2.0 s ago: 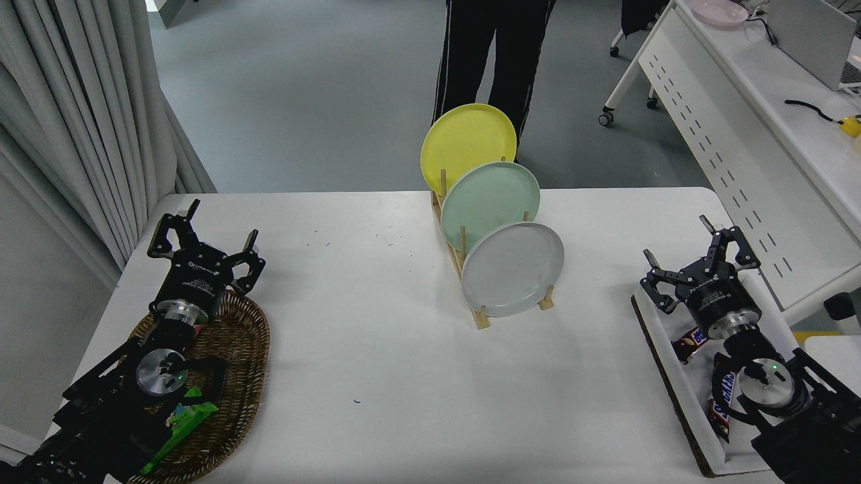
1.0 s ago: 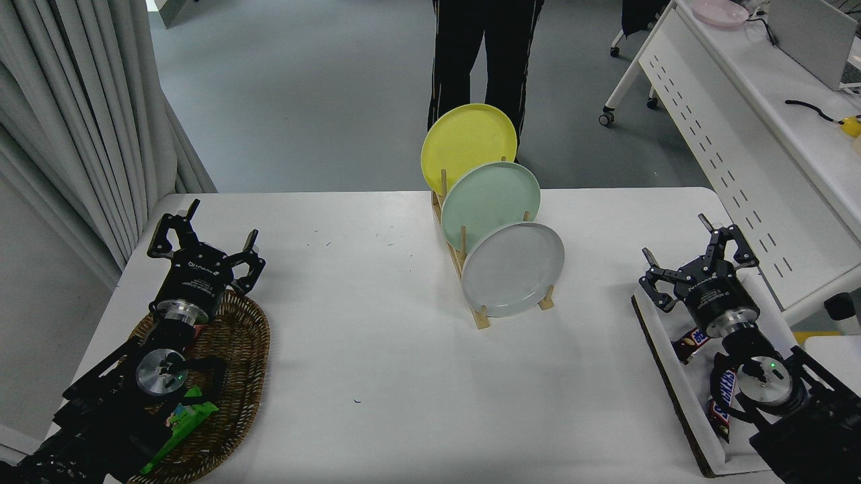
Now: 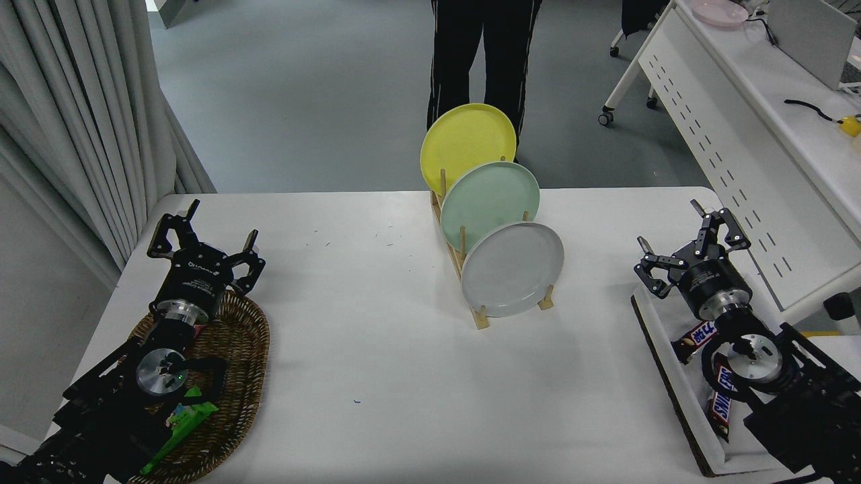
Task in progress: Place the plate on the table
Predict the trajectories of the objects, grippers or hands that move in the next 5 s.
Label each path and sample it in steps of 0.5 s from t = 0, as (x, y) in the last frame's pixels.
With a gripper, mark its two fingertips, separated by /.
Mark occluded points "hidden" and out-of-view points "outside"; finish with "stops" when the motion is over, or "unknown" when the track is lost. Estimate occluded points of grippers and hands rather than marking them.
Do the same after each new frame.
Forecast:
robot's right gripper: (703, 204)/(652, 236) (672, 196)/(633, 237) (628, 192)/(601, 241) (578, 194)/(558, 247) (557, 223)/(545, 279) (590, 211)/(577, 266) (564, 188)/(556, 244) (570, 192)/(561, 247) (547, 176)/(539, 230) (527, 198)/(525, 245) (531, 199)/(529, 238)

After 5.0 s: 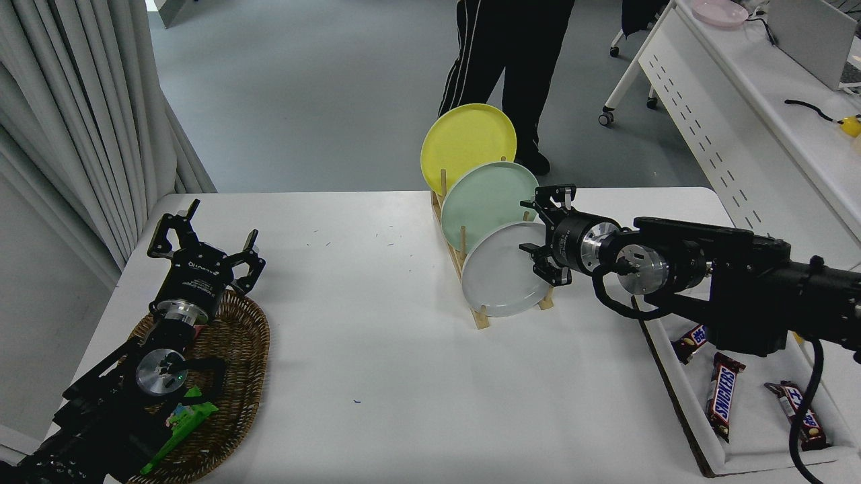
grey plate: (513, 269) (513, 269) (513, 269) (513, 269) (513, 269) (513, 269) (513, 269) (509, 268) (505, 241) (493, 219) (487, 243)
robot's right gripper: (531, 199)/(529, 238) (518, 208)/(517, 236) (519, 202)/(517, 228) (521, 204)/(520, 218) (521, 208)/(520, 218) (521, 214)/(521, 219) (520, 217)/(520, 218) (520, 213)/(520, 213) (521, 182)/(521, 182) (511, 151)/(511, 151) (523, 181)/(523, 181)

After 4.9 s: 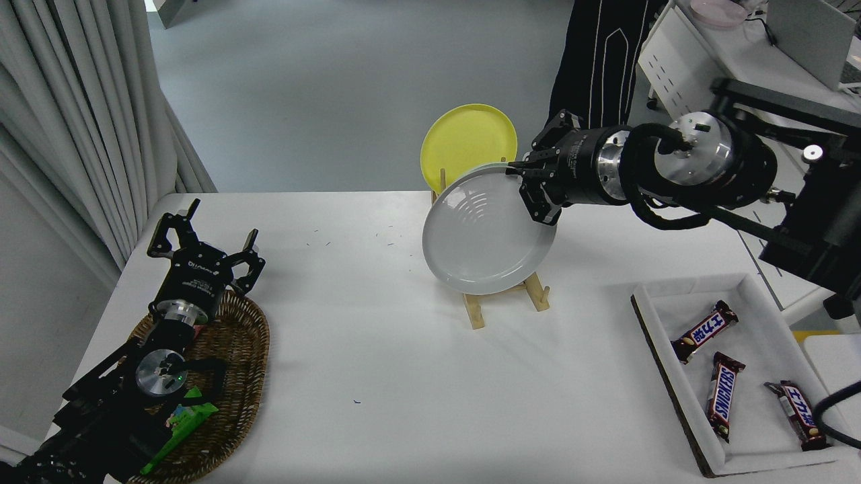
grey plate: (490, 230) (478, 294) (464, 358) (432, 412) (425, 425) (438, 420) (446, 415) (437, 417) stops
robot's right gripper: (521, 171)/(521, 171) (514, 248)/(514, 248) (509, 322)/(509, 322) (480, 379)/(480, 379) (473, 397)/(473, 397) (486, 391)/(486, 391) (493, 388)/(493, 388) (510, 373)/(483, 394) (507, 364)/(473, 391) (463, 320)/(434, 357) (512, 232)/(474, 273)

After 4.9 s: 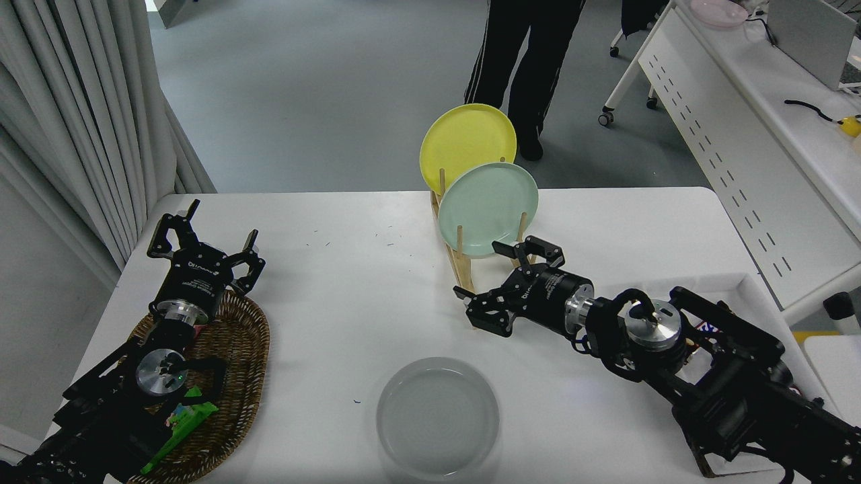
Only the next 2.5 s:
robot's right gripper: (495, 252)/(459, 292) (586, 201)/(550, 247) (655, 202)/(609, 242) (675, 227)/(624, 260) (678, 231)/(626, 261) (667, 227)/(617, 258)

